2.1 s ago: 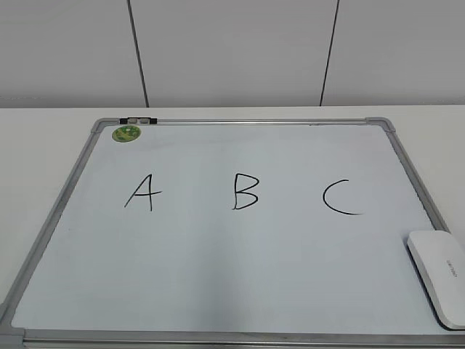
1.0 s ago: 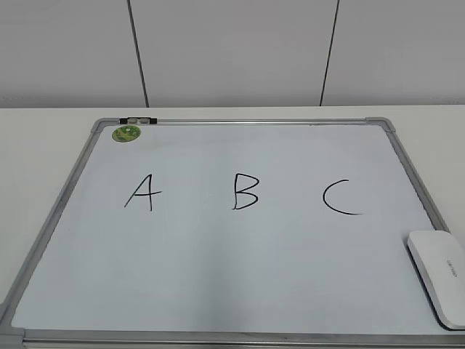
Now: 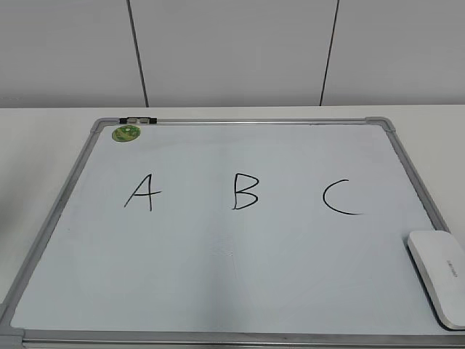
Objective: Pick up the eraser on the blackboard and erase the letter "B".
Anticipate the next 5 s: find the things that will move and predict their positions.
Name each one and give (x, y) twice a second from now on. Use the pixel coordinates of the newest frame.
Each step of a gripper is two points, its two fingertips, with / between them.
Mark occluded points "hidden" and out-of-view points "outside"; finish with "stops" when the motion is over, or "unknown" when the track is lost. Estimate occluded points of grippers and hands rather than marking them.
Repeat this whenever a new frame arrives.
robot's left gripper: outside outside/(27, 143) (27, 170)/(64, 171) (47, 174)/(72, 175) (55, 180)/(75, 180) (58, 185)/(77, 185) (57, 184)/(75, 184) (57, 184)/(73, 184) (58, 188)/(74, 187) (68, 190)/(72, 190) (70, 190)/(71, 190)

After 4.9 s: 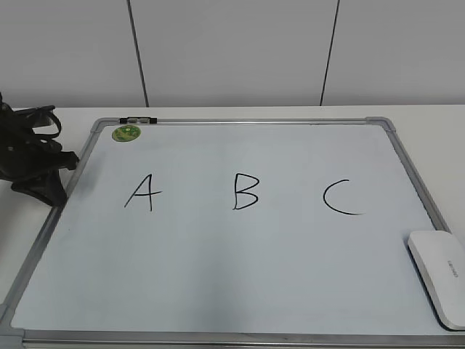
robot's right gripper: outside outside outside outside outside (441, 283)/outside (430, 280)/outside (428, 280)/outside (425, 286)/outside (425, 291)/outside (426, 291)/outside

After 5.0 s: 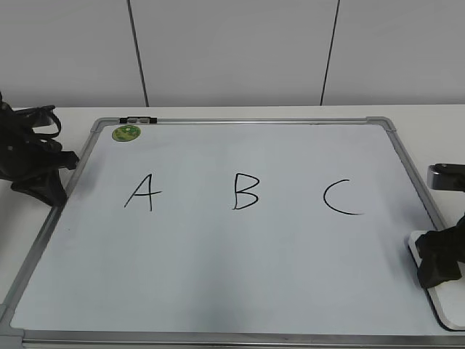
white board eraser: (445, 279) (446, 242) (390, 190) (313, 166) (280, 182) (272, 183) (249, 194) (235, 200) (241, 194) (267, 182) (264, 182)
robot's right gripper: (426, 291)/outside (429, 255)/outside (367, 193)/(406, 186) (291, 171)/(324, 163) (263, 185)/(292, 177) (255, 186)/(283, 178) (240, 195)/(267, 183) (212, 210)/(239, 195) (218, 202)/(244, 188) (256, 183)/(283, 171) (250, 184)/(277, 174)

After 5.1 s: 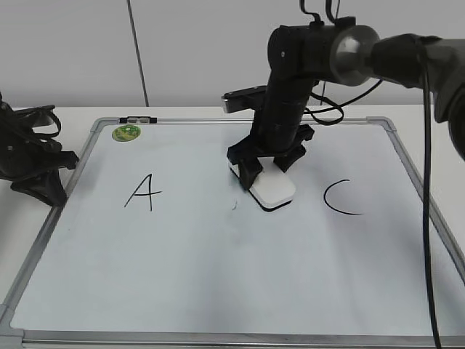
white board eraser: (262, 182) (218, 207) (248, 190) (269, 180) (280, 175) (317, 155) (355, 135) (392, 114) (428, 168) (436, 183) (423, 192)
robot's right gripper: (246, 185)/(272, 175) (199, 211)/(226, 195) (230, 196)/(256, 180) (255, 184)/(281, 169) (264, 180)/(290, 166) (268, 139)/(296, 127) (294, 99)/(325, 88) (365, 116)/(402, 110) (407, 175)/(446, 174) (414, 187)/(451, 188) (402, 194)/(438, 195)

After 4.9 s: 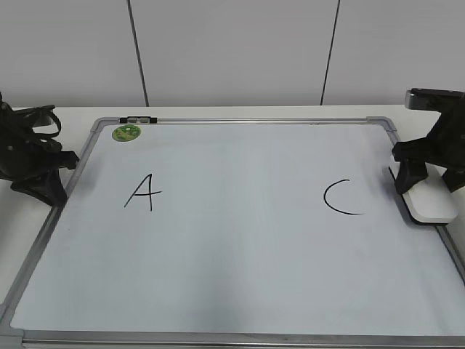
white board eraser: (423, 192) (421, 195) (419, 198) stops
robot's left gripper: (70, 190)/(71, 190) (70, 190)/(71, 190) (70, 190)/(71, 189) (68, 190)/(73, 190) (61, 155)/(81, 153) (33, 84)/(57, 81) outside outside outside stops
robot's right gripper: (402, 194)/(438, 195) (398, 204)/(433, 206) (400, 182)/(441, 183) (423, 123)/(464, 123) (441, 85)/outside outside outside outside stops

